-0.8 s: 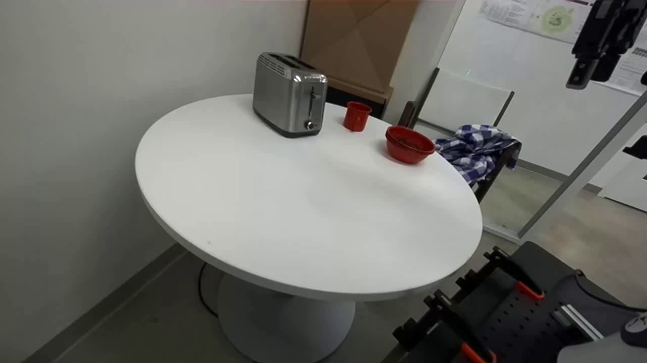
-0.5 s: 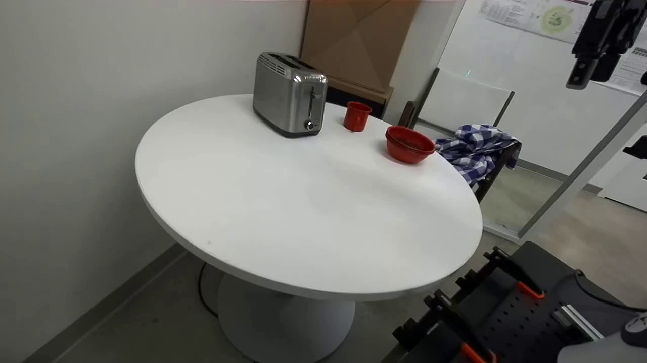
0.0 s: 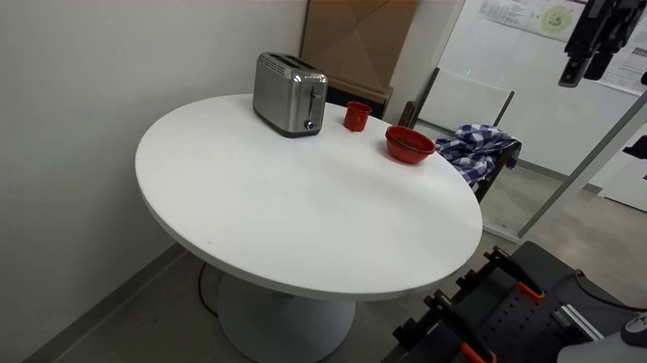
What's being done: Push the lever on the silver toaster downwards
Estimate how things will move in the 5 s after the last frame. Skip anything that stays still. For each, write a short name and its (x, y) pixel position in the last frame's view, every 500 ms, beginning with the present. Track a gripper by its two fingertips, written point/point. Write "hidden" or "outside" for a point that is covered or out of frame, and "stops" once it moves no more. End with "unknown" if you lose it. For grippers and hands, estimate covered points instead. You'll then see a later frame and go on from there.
black toaster lever: (316, 96) (316, 96) (316, 96) (316, 96) (316, 96) (316, 96) (316, 96) (316, 96) (314, 108) (312, 116) (312, 116)
gripper: (588, 78)/(564, 86) (511, 61)/(487, 68) (446, 47)/(422, 51) (401, 54)/(377, 58) (364, 71)/(349, 74) (338, 80)/(337, 80) (324, 83)/(323, 83) (316, 90)/(316, 90) (313, 98)/(313, 98) (315, 115)/(315, 115) (324, 117)/(319, 119)

